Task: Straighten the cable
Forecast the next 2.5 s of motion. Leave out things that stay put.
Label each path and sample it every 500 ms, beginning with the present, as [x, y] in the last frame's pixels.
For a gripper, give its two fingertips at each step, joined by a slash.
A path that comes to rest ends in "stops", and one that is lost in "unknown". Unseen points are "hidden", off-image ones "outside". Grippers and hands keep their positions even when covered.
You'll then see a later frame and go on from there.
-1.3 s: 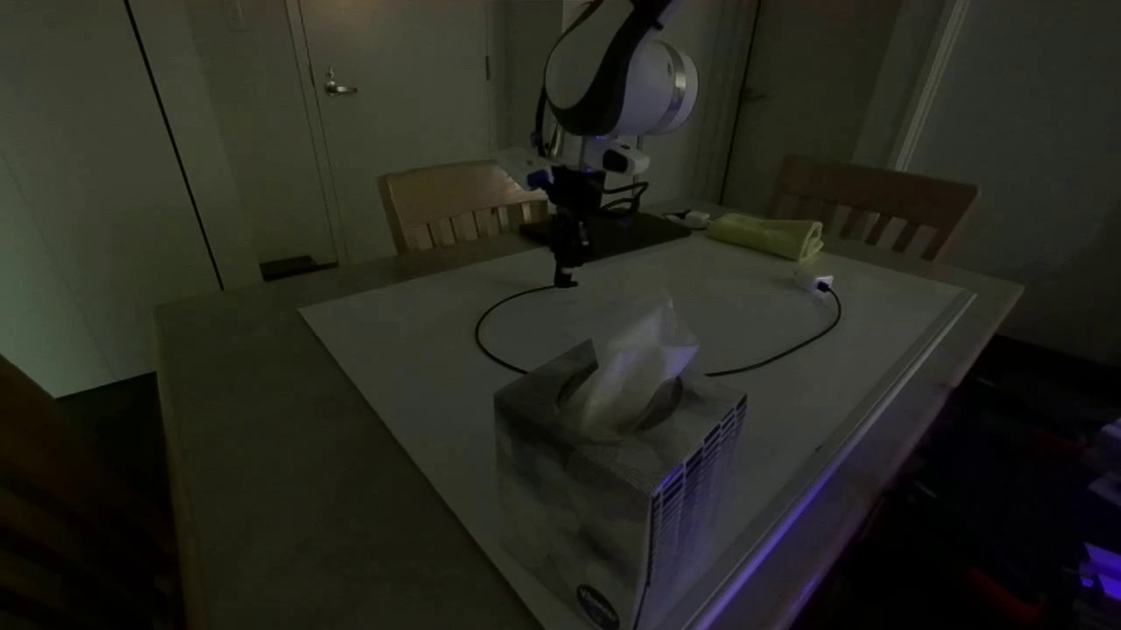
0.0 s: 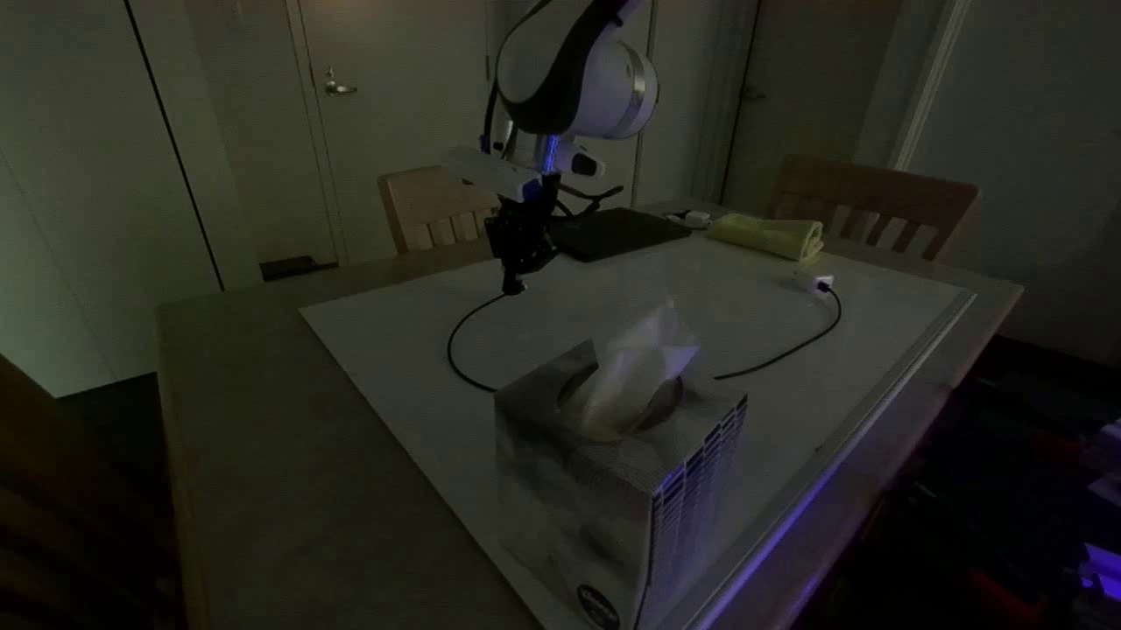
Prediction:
black cable: [613, 392] [607, 396] [600, 406] [597, 410] [594, 420] [591, 431]
gripper: [513, 293]/[510, 292] [490, 292]/[487, 290] [427, 302]/[424, 301] [412, 308]/[408, 307] [375, 313]/[370, 312] [338, 340]/[334, 340]

